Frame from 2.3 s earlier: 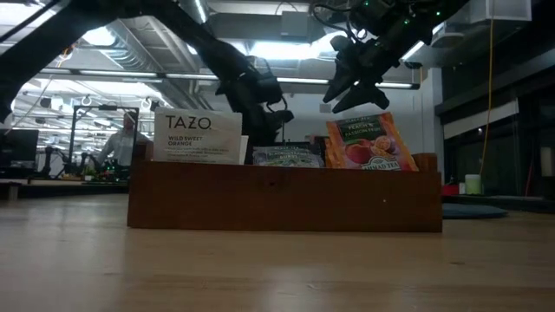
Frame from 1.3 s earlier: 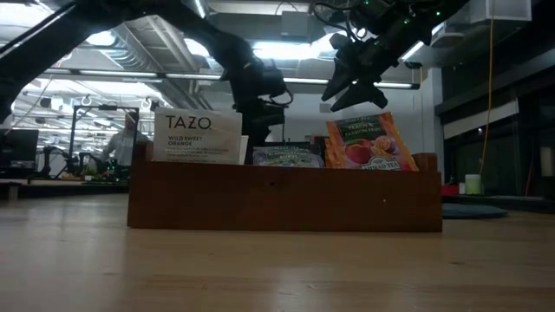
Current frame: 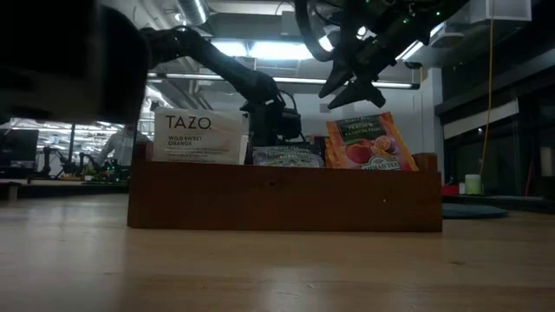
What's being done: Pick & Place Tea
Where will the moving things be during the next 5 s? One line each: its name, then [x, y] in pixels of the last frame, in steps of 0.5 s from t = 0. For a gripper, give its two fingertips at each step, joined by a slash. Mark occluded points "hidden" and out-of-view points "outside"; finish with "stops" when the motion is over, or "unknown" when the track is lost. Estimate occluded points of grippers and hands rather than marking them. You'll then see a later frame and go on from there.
robot's left gripper: [262, 195]/[262, 195] [233, 198]/[233, 198] [245, 198]/[245, 198] [235, 202]/[235, 202] [250, 163]/[250, 163] [248, 193]/[248, 193] [246, 200]/[246, 200] [251, 201]/[251, 201] [253, 203]/[253, 203] [261, 201]/[261, 201] [257, 200]/[257, 200]
robot's right gripper: [320, 97]/[328, 108] [318, 96]/[327, 106] [324, 107]/[332, 120] [316, 127]/[325, 140] [301, 145]/[310, 157] [286, 152]/[296, 162] [284, 173]/[294, 184] [283, 178]/[293, 188] [293, 192]/[303, 200] [283, 186]/[293, 195] [288, 191]/[288, 192]

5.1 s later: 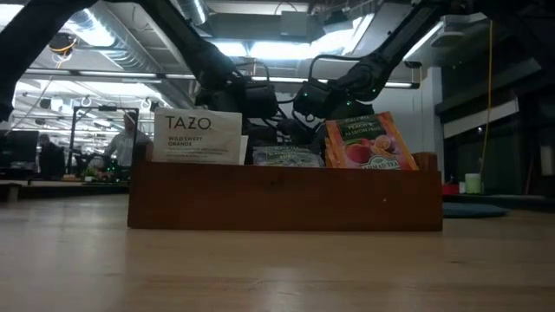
dark blackcurrant tea packet: hidden hidden [264, 127] [257, 108] [252, 93] [252, 89] [250, 88] [245, 66] [262, 97] [280, 127] [287, 145]
robot's left gripper: [254, 196]/[254, 196] [243, 161]/[246, 158] [253, 119]/[257, 104] [244, 108]/[248, 93] [249, 99]/[252, 86] [253, 84]/[253, 83] [246, 90]/[246, 90] [232, 55]/[231, 55] [261, 63]/[261, 62] [280, 126]/[280, 126] [276, 143]/[276, 143]
robot's right gripper: [288, 191]/[289, 192] [287, 182]/[287, 182] [284, 129]/[284, 129] [275, 100]/[275, 100] [268, 84]/[268, 84] [268, 80]/[269, 85] [299, 66]/[301, 79] [332, 77]/[339, 87] [350, 86]/[359, 95] [378, 101]/[387, 108] [378, 101]/[387, 108]

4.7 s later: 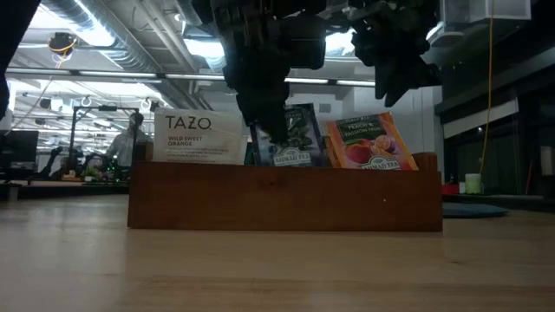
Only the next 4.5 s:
dark blackcurrant tea packet: [287, 140] [286, 149] [288, 158] [288, 176] stops
robot's left gripper: [280, 137]/[280, 136] [275, 149]/[275, 149] [278, 150]/[276, 143] [306, 63]/[307, 46] outside [254, 19]/[259, 4] [228, 4]/outside outside [220, 9]/outside [178, 56]/[173, 39]
robot's right gripper: [378, 101]/[387, 108] [378, 101]/[387, 108] [378, 101]/[386, 108] [385, 86]/[388, 95] [432, 25]/[425, 38] outside/[473, 12] outside/[475, 8] [469, 39]/[463, 43] [454, 70]/[449, 73] [454, 70]/[450, 73]

